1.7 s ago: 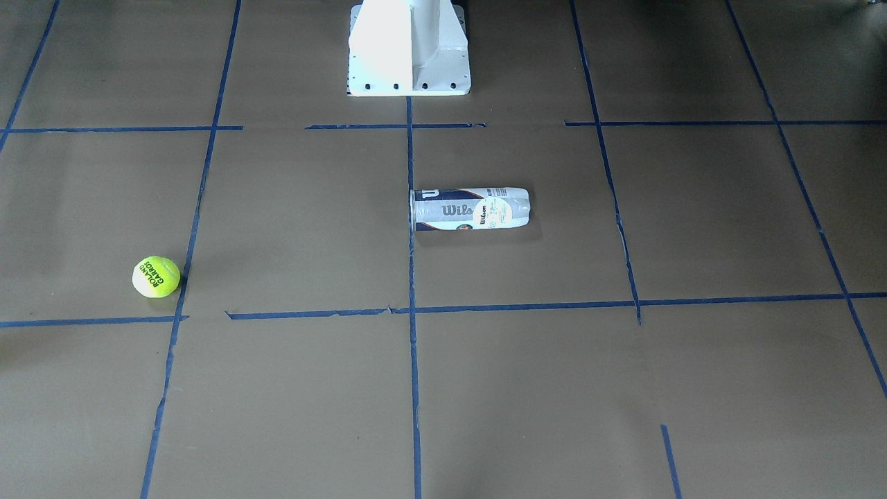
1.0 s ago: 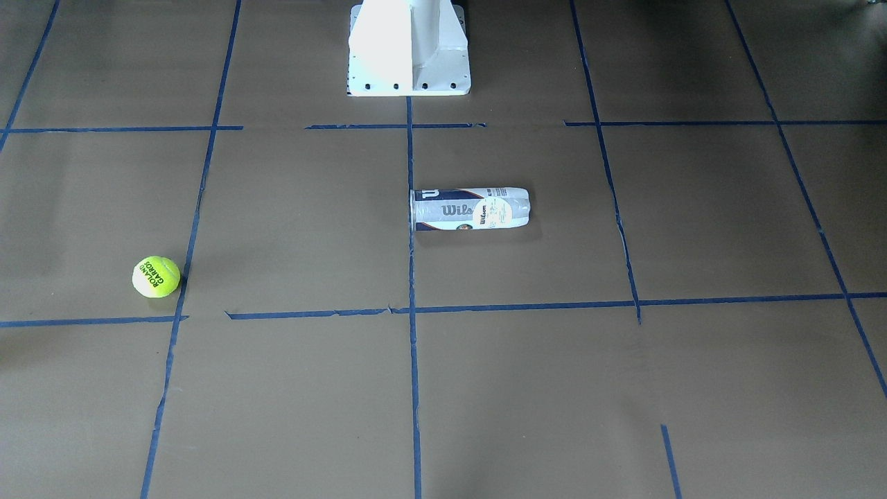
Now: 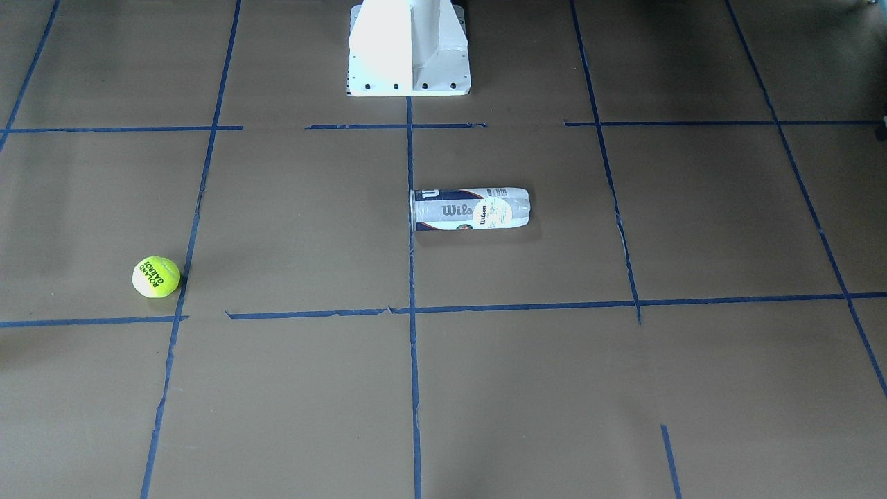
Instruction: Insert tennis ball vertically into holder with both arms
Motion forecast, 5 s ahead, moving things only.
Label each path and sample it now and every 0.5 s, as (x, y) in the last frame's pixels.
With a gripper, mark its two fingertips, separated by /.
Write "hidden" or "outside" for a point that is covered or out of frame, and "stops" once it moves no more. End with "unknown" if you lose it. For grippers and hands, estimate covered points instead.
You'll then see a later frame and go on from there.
robot's left gripper: outside/(874, 136) (852, 163)/(796, 138) (742, 168)/(693, 133) (624, 172)/(588, 130) (555, 170)/(527, 128) (508, 187)/(488, 146) (468, 201)/(456, 164) (445, 204)/(441, 168) (434, 207)/(431, 172) (429, 216)/(425, 181) (426, 227)/(422, 192)

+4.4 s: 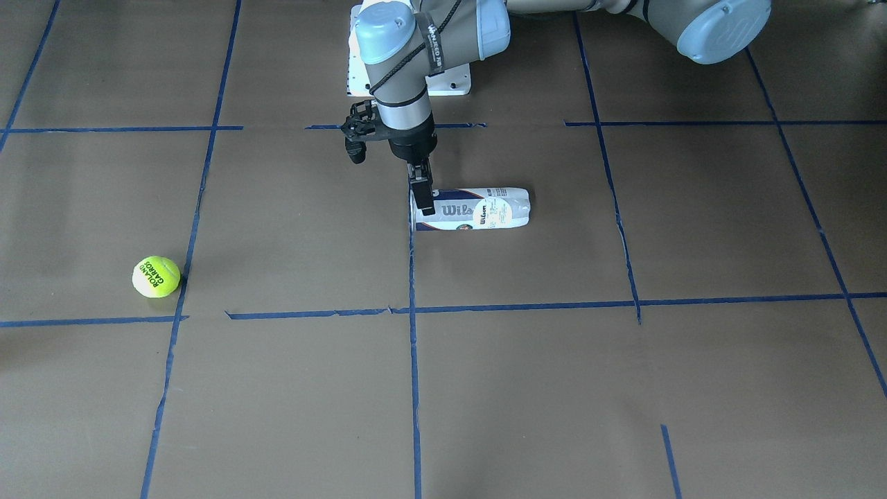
white Wilson tennis ball can: (471, 209) (471, 209) (471, 209) (471, 209) (449, 207) (425, 204) (400, 200) (374, 189) (374, 191) (395, 204) (401, 207)
robot's left gripper: (430, 214)/(426, 179) (426, 226)/(422, 192) (431, 230)/(427, 196) (433, 236)/(429, 202) (434, 238)/(432, 209) (412, 231)/(409, 205) (367, 222)/(351, 194) (352, 204)/(325, 174) (379, 208)/(347, 179) (400, 218)/(367, 190) (408, 222)/(375, 194)
robot's right gripper: outside outside outside outside outside outside outside outside outside (23, 234)/outside (103, 244)/(40, 262)

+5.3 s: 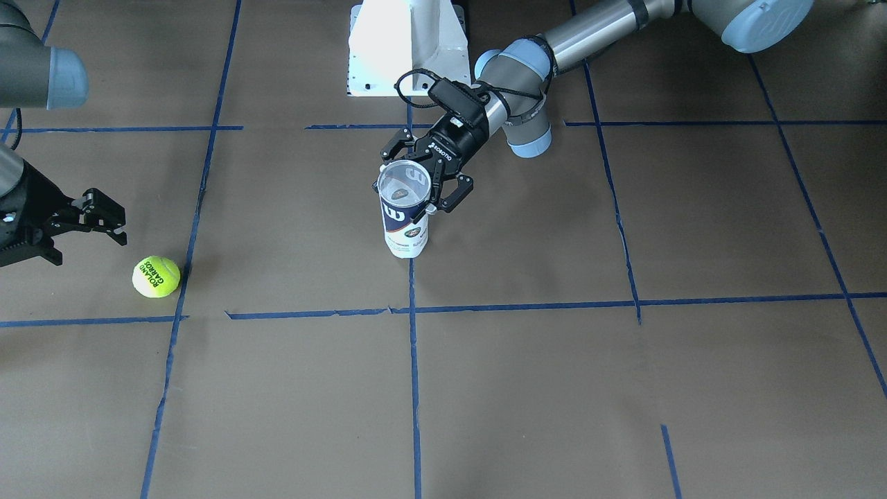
yellow tennis ball: (157, 276) (157, 276) (157, 276) (157, 276) (173, 273) (225, 249) (304, 209) (383, 170) (399, 179) (405, 197) (407, 207)
robot's right gripper: (123, 242)/(63, 261) (152, 250)/(95, 268) (173, 261)/(119, 278) (183, 266)/(130, 283) (187, 274)/(150, 287) (269, 242)/(231, 256) (375, 181)/(336, 197) (419, 162)/(381, 179) (429, 155)/(377, 177) (395, 176)/(339, 196) (217, 259)/(154, 274)

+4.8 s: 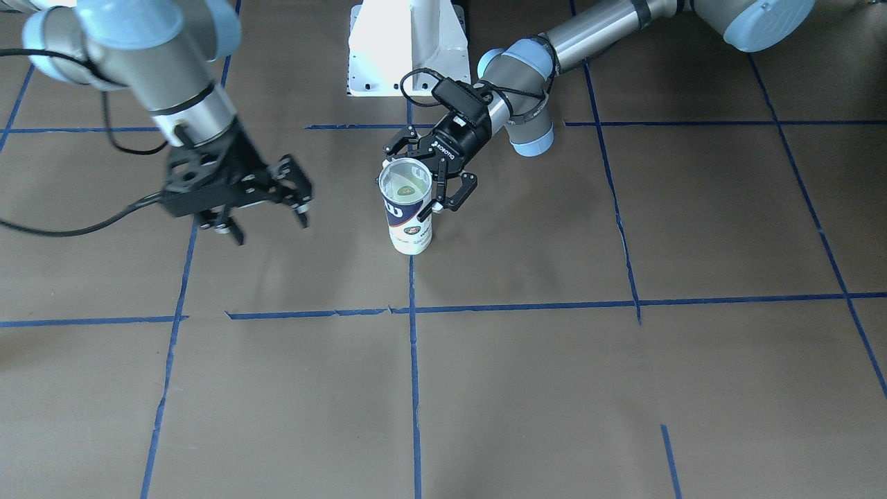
yellow tennis ball: hidden hidden hidden hidden hidden hidden hidden hidden (68, 233) (174, 208) (301, 179)
robot's right gripper: (309, 223)/(251, 239) (115, 293)/(47, 308) outside outside outside outside outside outside (63, 263)/(10, 266) (275, 165)/(233, 168) (396, 150)/(357, 154)

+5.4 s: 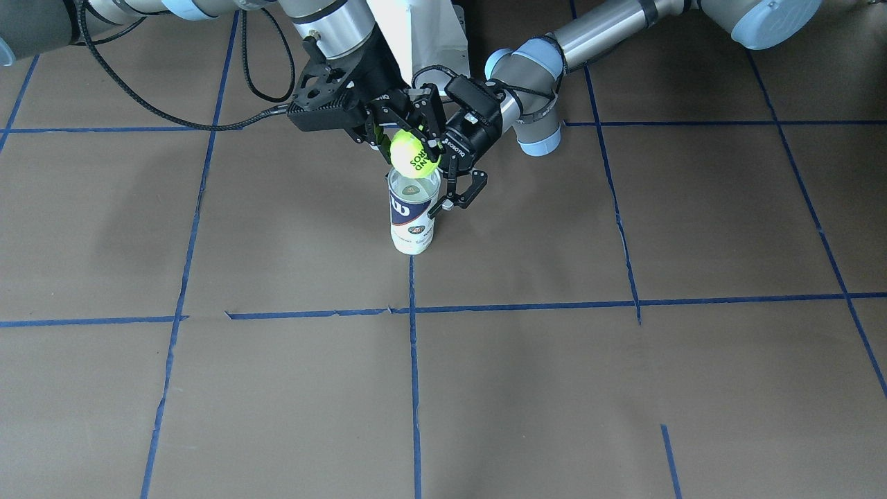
yellow tennis ball: (414, 152) (413, 156) (412, 169) (410, 187) (409, 201) stops
robot's left gripper: (427, 217)/(388, 184) (427, 217)/(388, 184) (427, 217)/(388, 184) (423, 212)/(384, 179) (414, 189)/(373, 150) (422, 181)/(376, 140) (510, 231)/(456, 195) (627, 283)/(569, 256) (698, 322)/(640, 300) (773, 314)/(719, 301) (876, 278)/(819, 268)
robot's right gripper: (436, 158)/(397, 161) (436, 163)/(397, 164) (439, 160)/(385, 161) (433, 162)/(379, 163) (315, 173)/(261, 174) (198, 204)/(144, 207) (132, 238)/(74, 242) (87, 257)/(26, 262) (35, 270)/outside outside outside

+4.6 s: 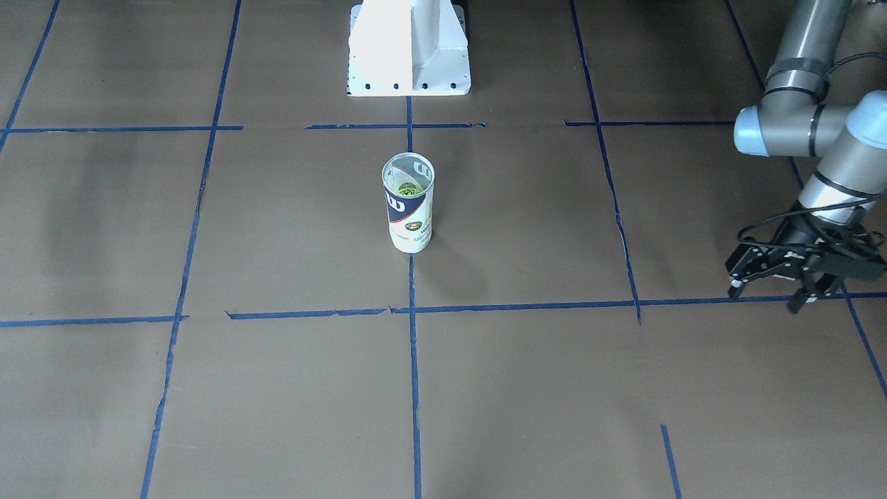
robot's left gripper: (791, 308)/(736, 297) outside/(837, 260) outside outside outside outside outside stops

